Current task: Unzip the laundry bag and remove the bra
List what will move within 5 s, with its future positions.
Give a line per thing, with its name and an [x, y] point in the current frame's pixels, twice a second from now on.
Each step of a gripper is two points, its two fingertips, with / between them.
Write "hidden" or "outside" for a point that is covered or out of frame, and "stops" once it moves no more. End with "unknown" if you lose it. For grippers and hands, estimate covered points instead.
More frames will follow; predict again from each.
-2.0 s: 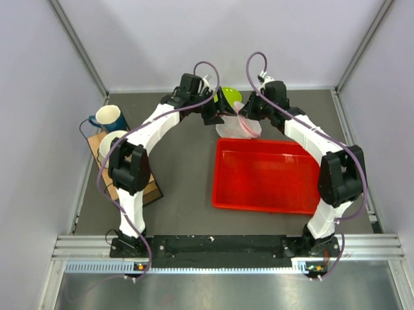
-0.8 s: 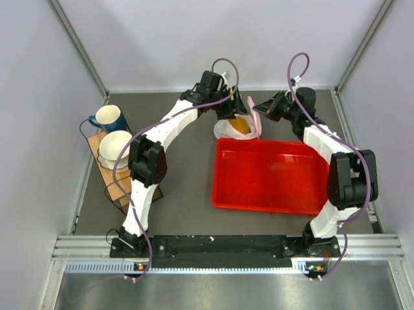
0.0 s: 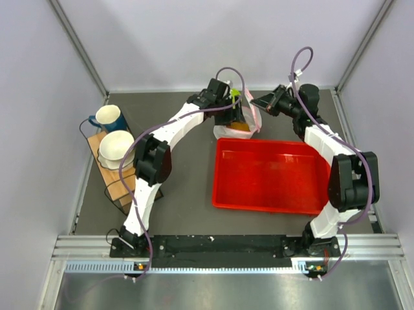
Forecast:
mustard yellow bra: [237, 125] [238, 127] [236, 119] [238, 112] [239, 90] [240, 150] [241, 179] [242, 183] stops
robot's left gripper: [231, 125]/[245, 122] [233, 131]/[237, 131] [236, 112]/[236, 112] [238, 96]/[238, 96] [235, 75]/[235, 75] [240, 148]/[240, 148] [222, 147]/[240, 149] [234, 120]/[246, 119] [231, 129]/[243, 128] [218, 124]/[230, 123] [216, 113]/[227, 112]
robot's right gripper: [252, 101]/[252, 101] [252, 102]/[252, 102] [254, 104]/[254, 104] [254, 108]/[254, 108] [254, 109]/[255, 109] [257, 110]/[257, 110] [257, 111]/[257, 111] [257, 110]/[257, 110] [257, 110]/[257, 110] [251, 114]/[251, 114] [248, 96]/[248, 96]

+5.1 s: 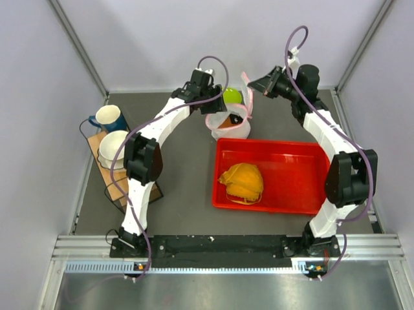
white mesh laundry bag with pink trim: [230, 116] [236, 119] [236, 119] [236, 119] [238, 119] [241, 121] [241, 120] [246, 117] [253, 115] [263, 117] [276, 120]
orange bra with black straps: [230, 123] [233, 126] [233, 127] [233, 126] [236, 121] [239, 110] [243, 101] [263, 139] [278, 166] [283, 179] [283, 179]
robot's left gripper: [217, 112]/[227, 110] [231, 117]/[240, 116] [223, 129]/[237, 128] [233, 131]/[233, 131] [240, 114]/[240, 114] [243, 103]/[243, 103] [241, 86]/[241, 86] [263, 137]/[263, 137] [271, 148]/[287, 149] [228, 132]/[243, 133] [204, 133]/[220, 130]
robot's right gripper: [248, 85]/[248, 85] [247, 103]/[248, 103] [248, 103]/[248, 103] [248, 103]/[248, 103] [249, 102]/[249, 102] [251, 103]/[251, 103] [253, 102]/[253, 102] [259, 99]/[259, 99] [265, 96]/[265, 96] [270, 94]/[270, 94] [295, 71]/[295, 71]

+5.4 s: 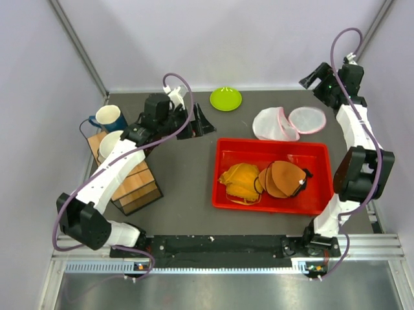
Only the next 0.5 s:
robot's right gripper: [301, 82]/[316, 94] [309, 94]/[328, 107]

